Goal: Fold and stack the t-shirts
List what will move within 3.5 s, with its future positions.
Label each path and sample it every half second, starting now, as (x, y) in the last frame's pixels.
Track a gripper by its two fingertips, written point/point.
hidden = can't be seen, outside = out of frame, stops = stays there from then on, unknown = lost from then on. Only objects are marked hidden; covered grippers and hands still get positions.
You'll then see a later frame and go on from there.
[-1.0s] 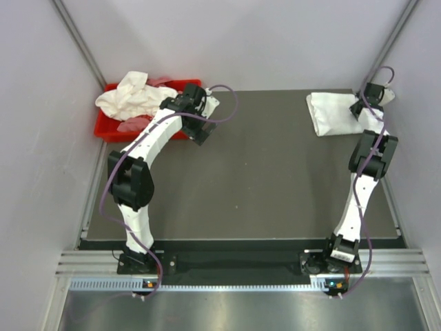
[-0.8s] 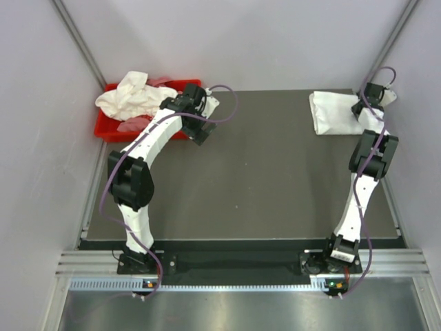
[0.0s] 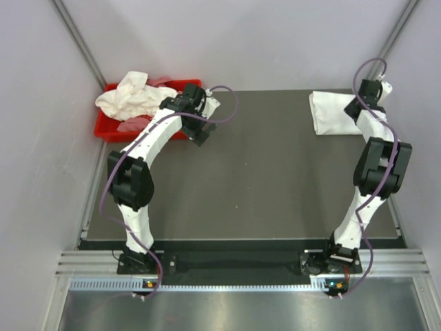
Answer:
robot's left gripper: (183, 129)/(200, 143) (182, 129)/(199, 143) (180, 129)/(197, 143) (181, 128)/(198, 142) (181, 128)/(198, 142) (180, 126)/(198, 140) (157, 144)/(178, 151) (149, 161)/(171, 167)
robot's right gripper: (352, 113)/(353, 113) (328, 125)/(329, 126) (329, 87)/(329, 87) (311, 99)/(311, 99) (310, 89)/(311, 91) (326, 70)/(339, 87) (325, 146)/(346, 161) (320, 166)/(340, 180)

